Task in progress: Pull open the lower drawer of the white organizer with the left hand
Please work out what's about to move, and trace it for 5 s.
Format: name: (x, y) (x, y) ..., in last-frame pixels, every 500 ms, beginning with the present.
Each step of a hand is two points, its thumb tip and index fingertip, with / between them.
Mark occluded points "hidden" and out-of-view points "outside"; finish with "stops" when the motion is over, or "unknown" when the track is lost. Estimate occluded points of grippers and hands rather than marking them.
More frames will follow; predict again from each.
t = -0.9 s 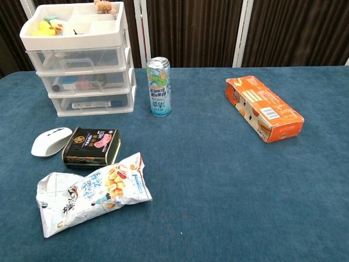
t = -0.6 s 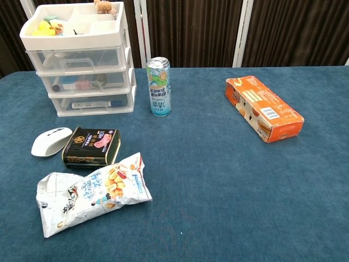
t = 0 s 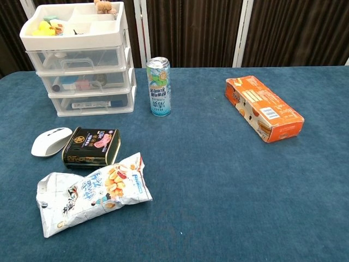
clear plastic drawer with small items: (88, 79) (88, 79) (88, 79) (88, 79) (88, 79) (89, 78) (91, 78) (89, 83) (87, 90) stops
left robot hand: outside (33, 64)/(19, 85) (73, 70)/(67, 85) (83, 79)/(81, 89) (89, 88)/(88, 96) (99, 87)/(98, 94) (105, 88)/(101, 94) (103, 96)/(95, 103) (94, 101)/(80, 108) (80, 87)/(62, 94) (74, 82)/(60, 87)

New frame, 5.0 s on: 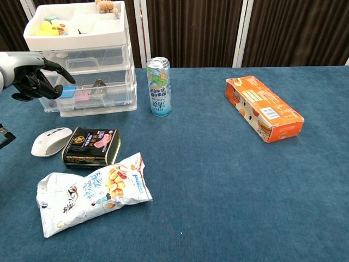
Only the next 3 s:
clear plastic drawer with small items: (87, 90) (87, 90) (87, 94) (86, 100) stops
left robot hand: (74, 82)/(60, 87) (81, 92)/(69, 96) (78, 96)/(66, 95) (76, 105)/(62, 100) (77, 99)/(61, 97) (64, 74)/(55, 115) outside

